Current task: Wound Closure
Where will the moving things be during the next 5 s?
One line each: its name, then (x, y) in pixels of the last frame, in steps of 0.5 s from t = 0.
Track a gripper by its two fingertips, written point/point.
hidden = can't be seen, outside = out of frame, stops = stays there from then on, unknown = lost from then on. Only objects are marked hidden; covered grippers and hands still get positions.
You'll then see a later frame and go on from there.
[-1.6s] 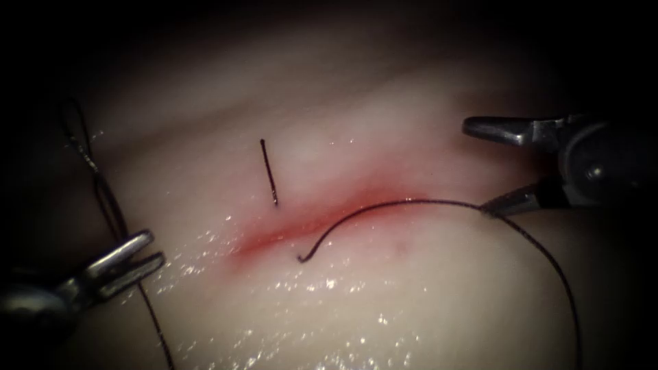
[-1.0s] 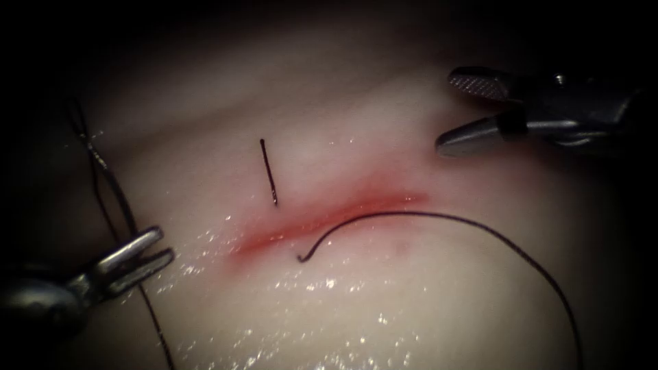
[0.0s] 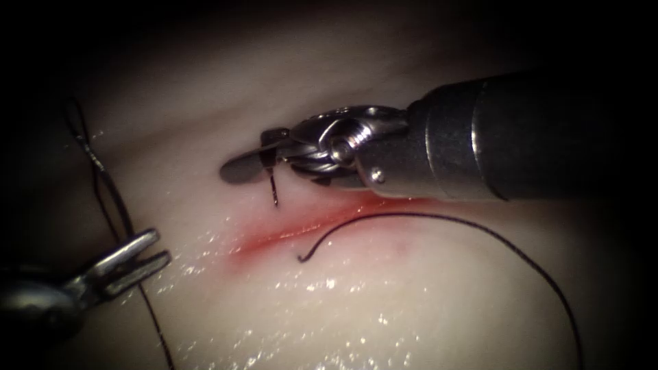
curved suture needle: (117, 203) (117, 203) (117, 203) (117, 203) (124, 180) (125, 160) (145, 120) (164, 102) (204, 122) stops
black suture thread: (339, 244) (339, 243) (339, 242) (339, 241) (336, 246) (334, 249) (334, 235) (334, 232) (320, 228) stops
left gripper: (157, 234)/(169, 257) (157, 234)/(169, 257) (157, 234)/(169, 257) (157, 233)/(169, 257) (164, 214)/(175, 236) (168, 195)/(179, 217) (187, 153)/(195, 173) (202, 121)/(210, 139) (149, 92)/(223, 212) (205, 152)/(285, 302) (449, 210)/(484, 348)
right gripper: (262, 138)/(221, 174) (257, 128)/(228, 156) (252, 118)/(234, 137) (247, 108)/(241, 119) (245, 129)/(241, 141) (247, 118)/(231, 187) (392, 16)/(383, 83) (444, 48)/(444, 119) (444, 58)/(441, 132) (440, 90)/(440, 161) (451, 91)/(451, 163)

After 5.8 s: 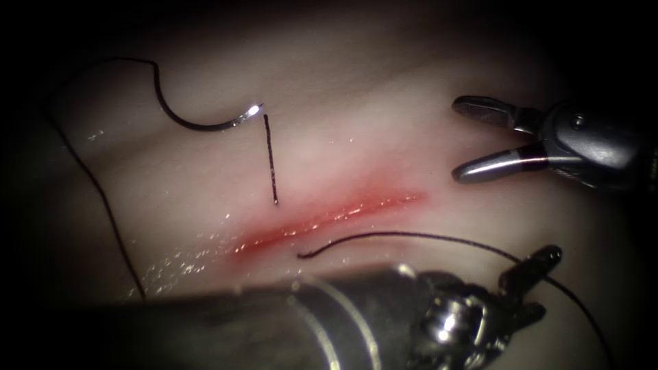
black suture thread: (321, 232) (299, 228) (262, 221) (216, 217) (218, 216) (218, 215) (220, 212) (223, 209) (228, 206) stops
left gripper: (558, 250)/(543, 309) (529, 277)/(520, 318) (456, 304)/(458, 318) (364, 324)/(366, 341) (363, 316)/(364, 335) (360, 316)/(359, 344) (345, 281)/(342, 356) (330, 247)/(325, 368) (367, 265)/(353, 335) (387, 285)/(369, 327) (408, 303)/(386, 342)
right gripper: (453, 105)/(453, 176) (445, 116)/(449, 191) (430, 137)/(441, 218) (301, 200)/(334, 286) (228, 206)/(259, 283) (213, 254)/(219, 275) (229, 209)/(234, 229) (246, 164)/(249, 184) (247, 133)/(250, 151) stops

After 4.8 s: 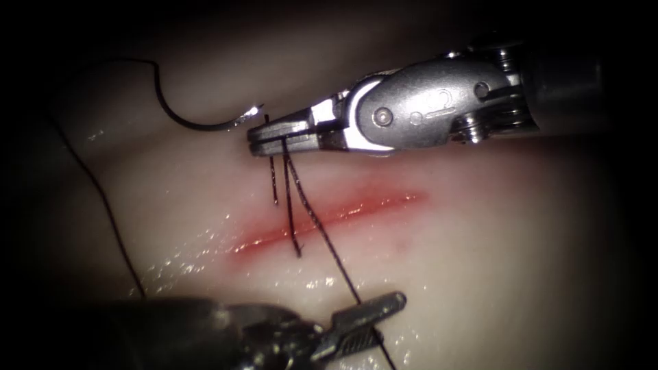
black suture thread: (228, 206) (228, 206) (217, 208) (190, 204) (179, 201) (178, 199) (179, 196) (184, 195) (190, 200) (193, 202) (192, 212)
left gripper: (403, 298)/(381, 337) (416, 311)/(393, 348) (355, 327)/(353, 339) (219, 333)/(220, 347) (169, 322)/(171, 337) (165, 296)/(168, 311) (165, 249)/(167, 264) (202, 214)/(204, 228) (250, 231)/(250, 244) (258, 258)/(258, 272) (235, 188)/(237, 206)
right gripper: (249, 133)/(252, 150) (252, 133)/(255, 150) (259, 141)/(262, 158) (274, 134)/(289, 199) (273, 119)/(284, 167) (243, 124)/(244, 137) (199, 156)/(201, 169) (176, 163)/(178, 178) (149, 164)/(151, 182) (143, 132)/(153, 199) (180, 174)/(192, 250)

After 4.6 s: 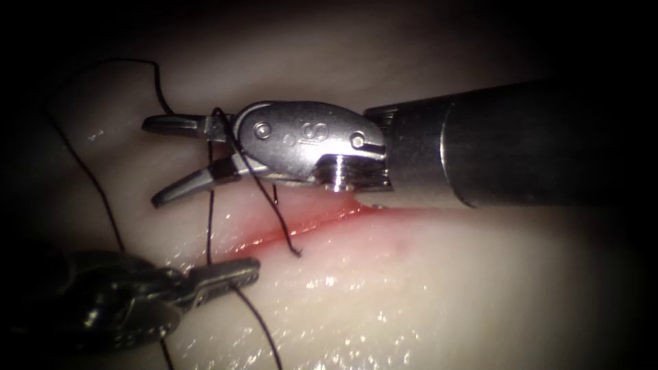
left gripper: (258, 264)/(258, 279) (229, 170)/(232, 188) (233, 182)/(232, 198) (233, 190)/(232, 206) (233, 199)/(231, 215) (235, 207)/(234, 222) (250, 215)/(251, 229) (265, 223)/(268, 235) (290, 209)/(293, 223) (286, 180)/(290, 196) (292, 212)/(294, 226)
right gripper: (143, 124)/(154, 202) (189, 186)/(202, 262) (187, 233)/(227, 301) (197, 234)/(232, 291) (208, 235)/(236, 281) (218, 229)/(238, 268) (229, 197)/(230, 244) (239, 166)/(221, 220) (278, 136)/(245, 187) (289, 103)/(253, 149) (284, 113)/(244, 152)

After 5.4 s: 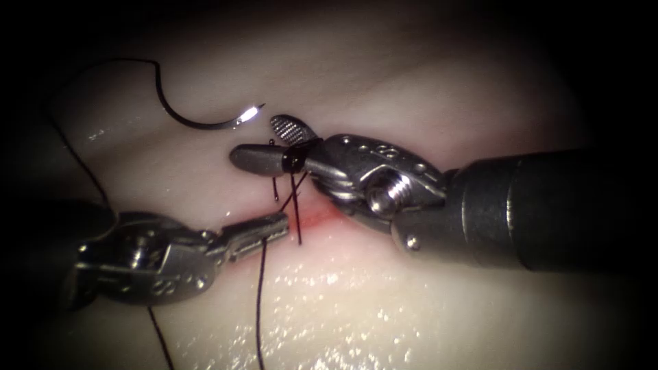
curved suture needle: (205, 121) (205, 121) (205, 122) (206, 124) (209, 127) (209, 125) (208, 124) (210, 129) (214, 135) stops
black suture thread: (196, 209) (196, 211) (193, 216) (196, 218) (201, 211) (200, 201) (204, 194) (220, 187) (225, 190) stops
left gripper: (286, 217)/(288, 230) (277, 226)/(279, 241) (255, 206)/(257, 221) (226, 167)/(228, 182) (202, 90)/(205, 106) (199, 45)/(201, 61) (204, 49)/(206, 65) outside outside outside outside
right gripper: (272, 120)/(230, 155) (265, 137)/(260, 144) (259, 186)/(255, 196) (276, 234)/(270, 247) (301, 256)/(293, 269) (308, 257)/(300, 270) (299, 252)/(291, 266) (300, 272)/(291, 286) (317, 298)/(308, 312) (324, 325)/(315, 338) (309, 328)/(300, 341)

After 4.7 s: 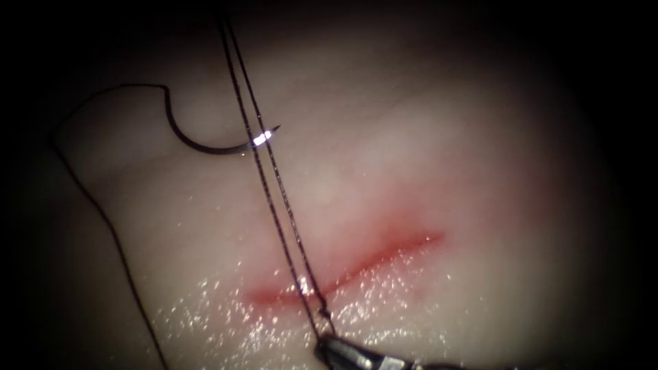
curved suture needle: (217, 145) (212, 138) (212, 140) (212, 140) (210, 133) (209, 126) (208, 122) stops
black suture thread: (230, 196) (222, 192) (224, 192) (219, 194) (200, 200) (181, 205) (179, 209) (204, 211) (193, 206) stops
left gripper: outside outside outside outside outside outside (211, 192)/(214, 217) (288, 290)/(290, 311) (228, 280)/(229, 300) (203, 271)/(205, 292) (202, 265)/(204, 285)
right gripper: (326, 336)/(317, 349) (303, 326)/(294, 339) (304, 330)/(295, 343) (304, 325)/(294, 338) (302, 292)/(296, 306) (300, 258)/(297, 273) (268, 223)/(268, 239) (190, 186)/(192, 201) (223, 197)/(226, 214) (269, 226)/(272, 241) (284, 216)/(292, 249)

